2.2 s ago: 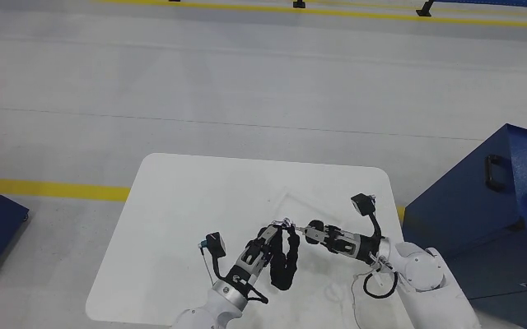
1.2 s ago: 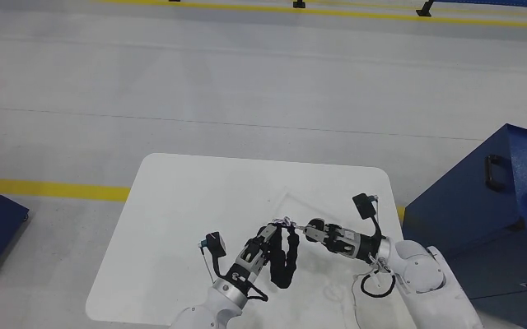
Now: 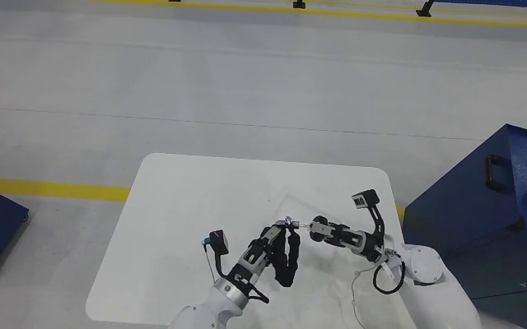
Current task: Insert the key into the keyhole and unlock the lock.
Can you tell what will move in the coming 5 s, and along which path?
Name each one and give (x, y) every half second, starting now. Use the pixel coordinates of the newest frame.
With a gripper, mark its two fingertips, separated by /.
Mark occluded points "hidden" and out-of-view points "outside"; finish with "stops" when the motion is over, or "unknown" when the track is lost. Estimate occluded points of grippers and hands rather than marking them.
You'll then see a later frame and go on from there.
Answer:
black fabric-covered chain lock: (286, 253) (287, 254) (288, 255) (289, 255) (288, 256) (288, 255) (288, 254) (290, 257) (292, 259) (293, 262) (293, 264)
small silver key: (305, 225) (306, 226) (308, 227) (308, 227) (308, 228) (308, 228) (308, 228) (311, 230) (314, 233) (316, 235) (317, 237)
robot's left gripper: (279, 227)/(279, 226) (281, 229)/(281, 228) (282, 230)/(282, 230) (281, 231)/(282, 230) (279, 228)/(279, 228) (279, 227)/(279, 227) (281, 229)/(281, 229) (284, 230)/(285, 230) (287, 234)/(287, 234) (289, 238)/(289, 237) (291, 241)/(291, 241)
robot's right gripper: (309, 225)/(309, 225) (310, 226)/(310, 226) (312, 226)/(312, 226) (315, 223)/(313, 226) (337, 211)/(310, 235) (334, 217)/(310, 235) (314, 226)/(314, 226) (317, 229)/(317, 229) (321, 230)/(321, 230) (323, 235)/(322, 235) (326, 236)/(325, 236)

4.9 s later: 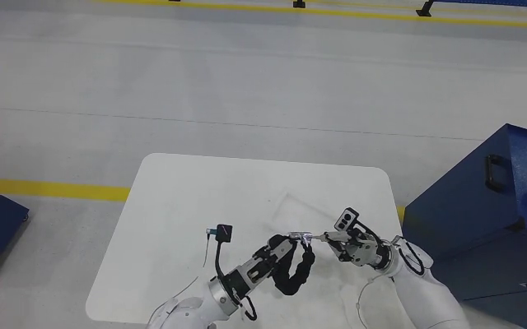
robot's left gripper: (290, 240)/(291, 240) (290, 240)/(291, 241) (290, 241)/(290, 241) (289, 243)/(290, 243) (289, 242)/(289, 243) (289, 241)/(289, 242) (283, 231)/(283, 231) (285, 231)/(285, 231) (287, 232)/(287, 232) (290, 238)/(291, 238) (290, 241)/(291, 242)
robot's right gripper: (325, 235)/(325, 236) (326, 237)/(325, 237) (324, 235)/(323, 235) (322, 235)/(322, 235) (321, 236)/(321, 237) (322, 236)/(322, 236) (336, 221)/(322, 250) (320, 227)/(314, 238) (315, 233)/(315, 233) (318, 233)/(318, 234) (316, 238)/(315, 238)

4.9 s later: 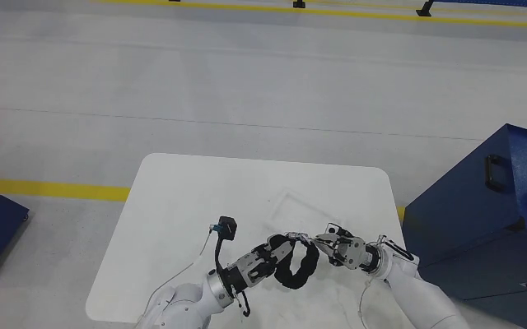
black fabric-covered chain lock: (296, 262) (297, 262) (298, 264) (297, 264) (298, 258) (294, 259) (283, 256) (277, 248) (275, 246) (273, 245) (270, 245)
small silver key: (314, 239) (316, 240) (318, 243) (321, 252) (318, 251) (317, 253) (321, 263) (325, 268) stops
robot's left gripper: (291, 241)/(291, 242) (290, 242)/(290, 243) (291, 244)/(291, 245) (295, 240)/(295, 241) (302, 238)/(303, 239) (298, 230)/(299, 232) (292, 227)/(293, 229) (267, 205)/(268, 206) (262, 203)/(263, 204) (252, 200)/(253, 201) (240, 199)/(241, 200)
robot's right gripper: (315, 237)/(315, 237) (316, 240)/(316, 240) (319, 239)/(319, 239) (333, 220)/(320, 258) (348, 211)/(326, 265) stops

